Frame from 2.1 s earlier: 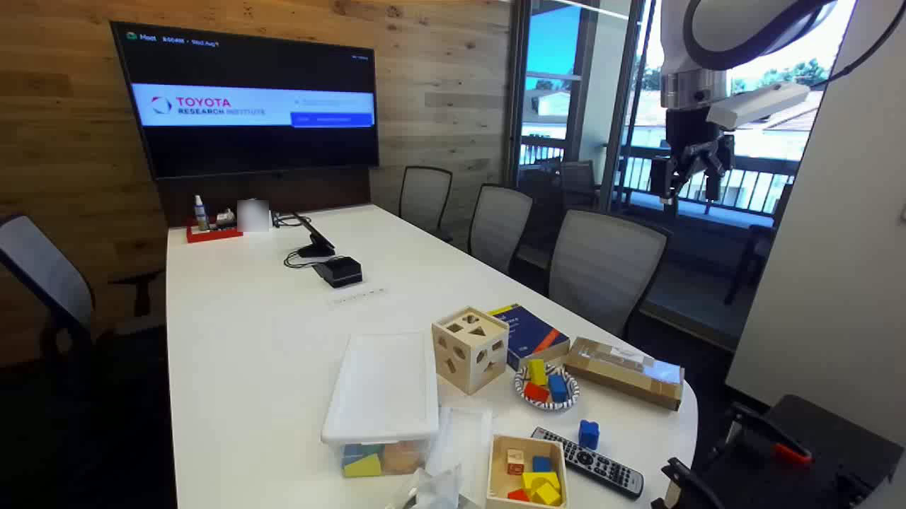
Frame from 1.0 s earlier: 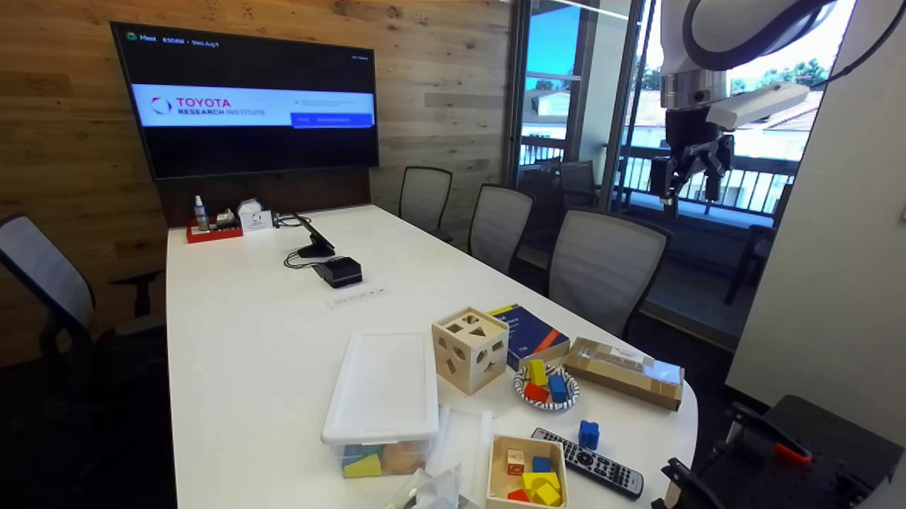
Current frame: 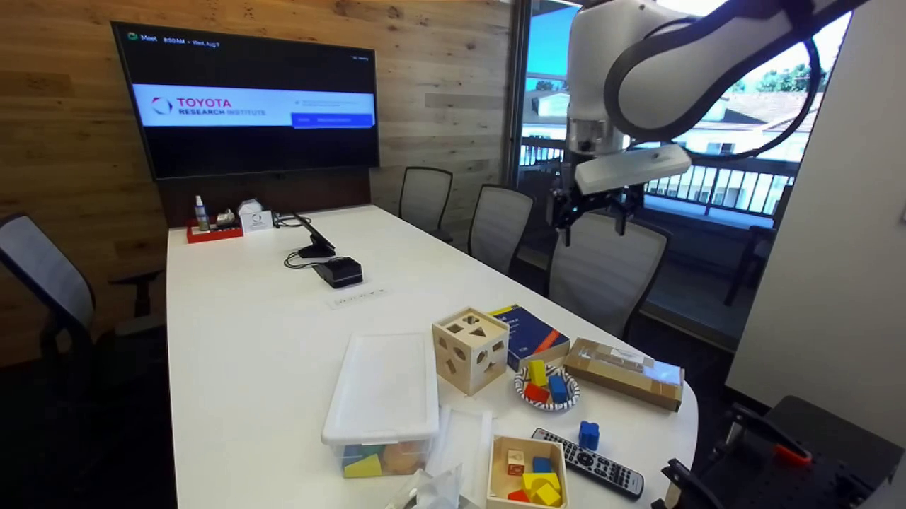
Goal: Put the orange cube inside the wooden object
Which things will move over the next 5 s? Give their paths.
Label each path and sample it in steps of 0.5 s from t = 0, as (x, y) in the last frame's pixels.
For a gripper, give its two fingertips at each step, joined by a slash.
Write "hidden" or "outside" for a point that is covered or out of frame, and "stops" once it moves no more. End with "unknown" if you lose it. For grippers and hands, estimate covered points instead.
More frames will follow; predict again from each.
gripper: (617, 230)/(568, 241) (584, 274)/(537, 275) (573, 314)/(529, 313) (545, 372)/(506, 371) (519, 398)/(484, 392) (520, 395)/(485, 387) (538, 389)/(503, 379) (550, 393)/(515, 382) (556, 392)/(521, 381) (554, 392)/(521, 382) (543, 393)/(530, 388)

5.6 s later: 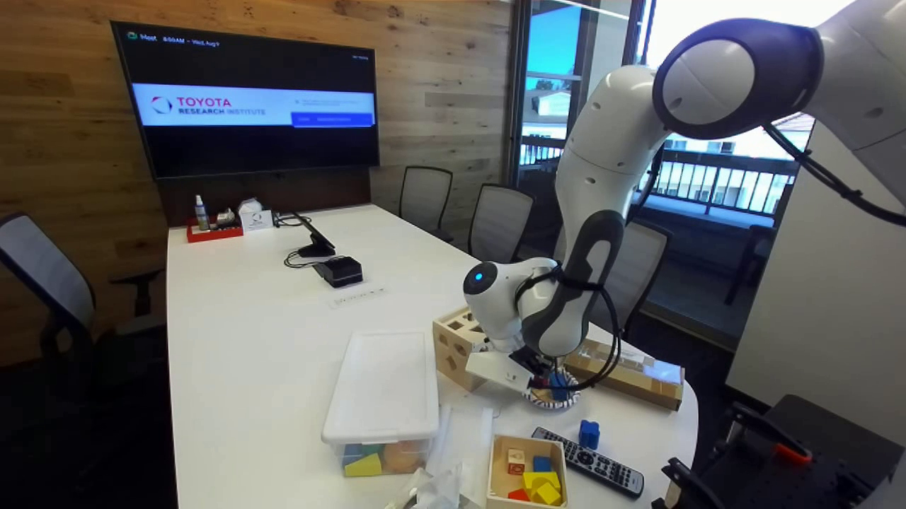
orange cube: (539, 379) (523, 318) (483, 284) (452, 294) (451, 293) (452, 300) (453, 308) (453, 315) (454, 316) (455, 317) (456, 324)
gripper: (540, 379)/(527, 375) (527, 314)/(515, 310) (487, 280)/(474, 275) (458, 294)/(446, 288) (457, 291)/(447, 283) (460, 300)/(451, 293) (459, 308)/(449, 301) (459, 313)/(450, 306) (460, 313)/(452, 307) stops

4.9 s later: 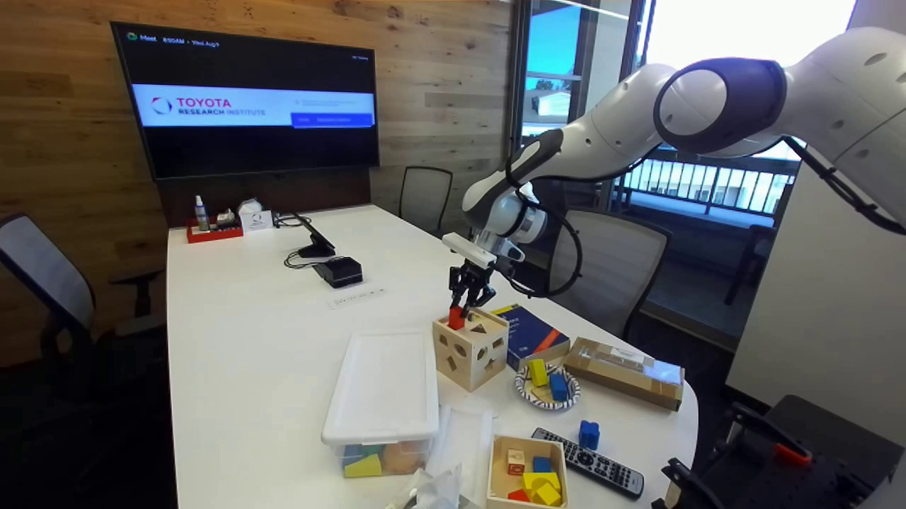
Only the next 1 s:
orange cube: (456, 318) (455, 341) (454, 363)

